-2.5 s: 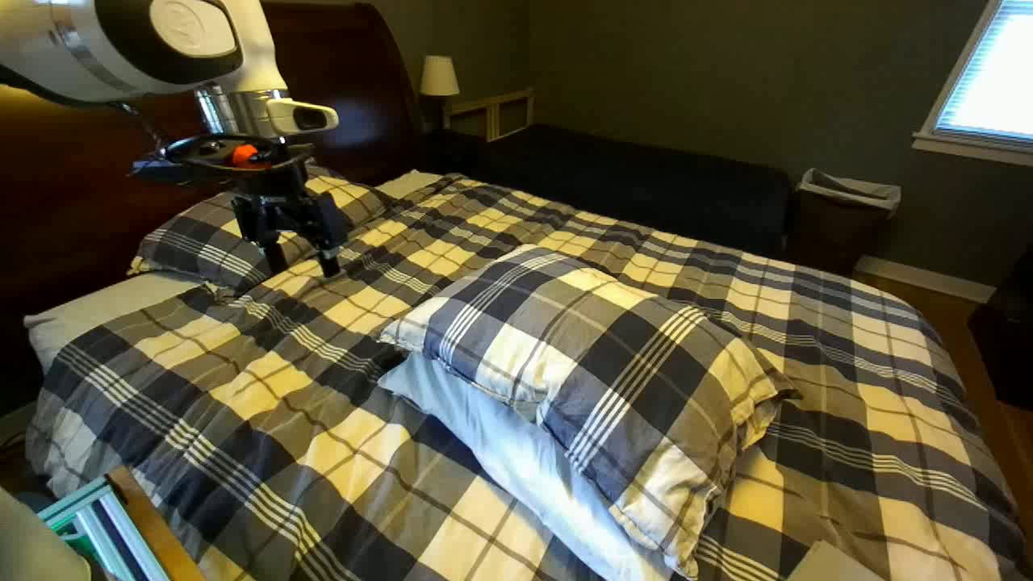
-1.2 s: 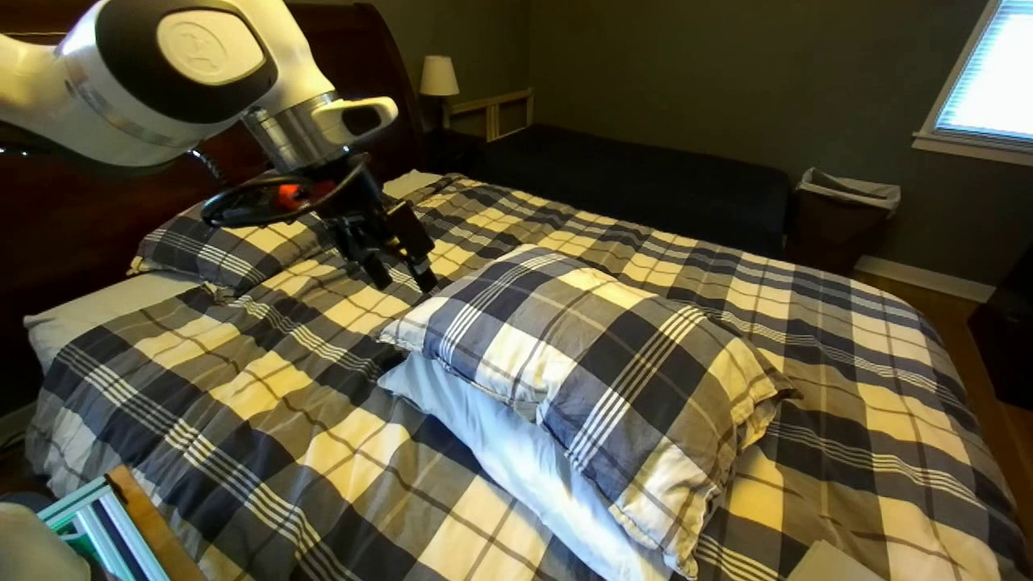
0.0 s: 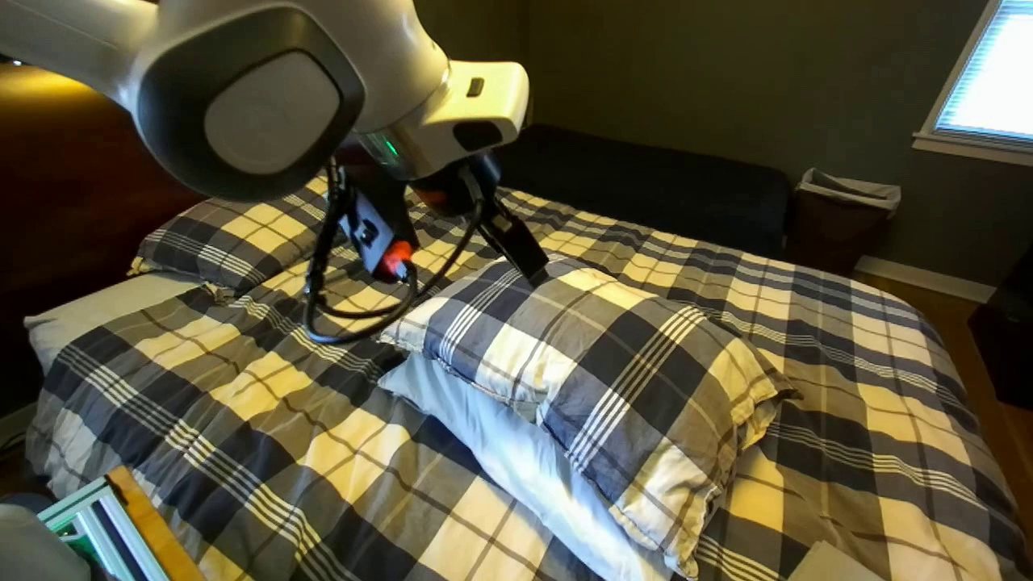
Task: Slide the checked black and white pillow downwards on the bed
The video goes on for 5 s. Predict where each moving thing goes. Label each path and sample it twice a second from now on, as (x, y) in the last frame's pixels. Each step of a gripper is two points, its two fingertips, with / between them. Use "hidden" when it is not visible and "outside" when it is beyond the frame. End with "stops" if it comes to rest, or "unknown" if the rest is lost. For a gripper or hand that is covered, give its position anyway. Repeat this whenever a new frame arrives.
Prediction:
gripper: (539, 279)/(498, 242) (542, 278)/(500, 242) (543, 277)/(501, 240) (544, 317)/(501, 281) (516, 322)/(472, 292) (519, 301)/(473, 276) (520, 306)/(480, 277) (516, 328)/(487, 289) (525, 329)/(499, 289) (518, 348)/(498, 306) (536, 366)/(521, 326)

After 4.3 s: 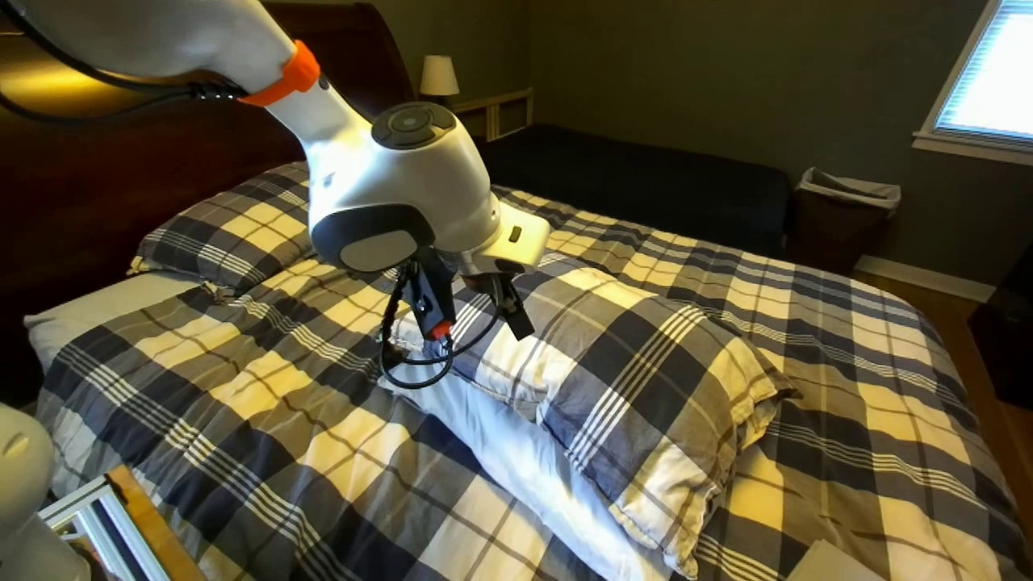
checked black and white pillow: (597, 371) (597, 371) (597, 371) (596, 373) (596, 374) (594, 389) (587, 406) (567, 428) (539, 452) (512, 473) (492, 487)
gripper: (524, 333)/(499, 292) (525, 364)/(509, 323) (544, 363)/(530, 324) (554, 376)/(545, 349) (552, 368)/(550, 363) (537, 380)/(535, 377) (520, 404)/(518, 400) (484, 402)/(482, 399) (439, 424)/(437, 420) (398, 451)/(395, 447) (394, 465)/(392, 461)

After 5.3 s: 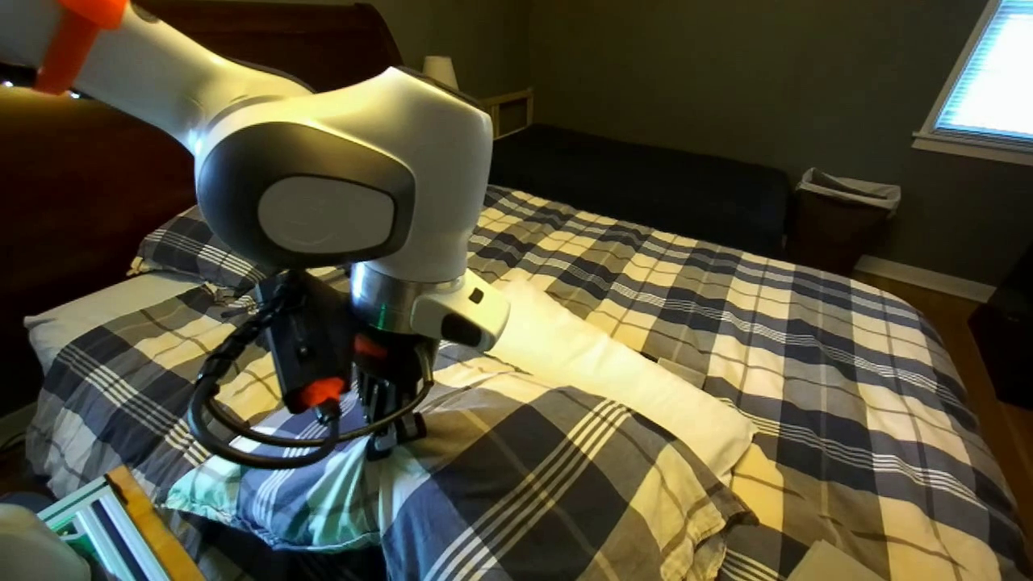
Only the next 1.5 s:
checked black and white pillow: (481, 492) (469, 506) stops
gripper: (379, 457)/(377, 453) (380, 475)/(378, 470) (380, 479)/(376, 464) (412, 467)/(399, 412)

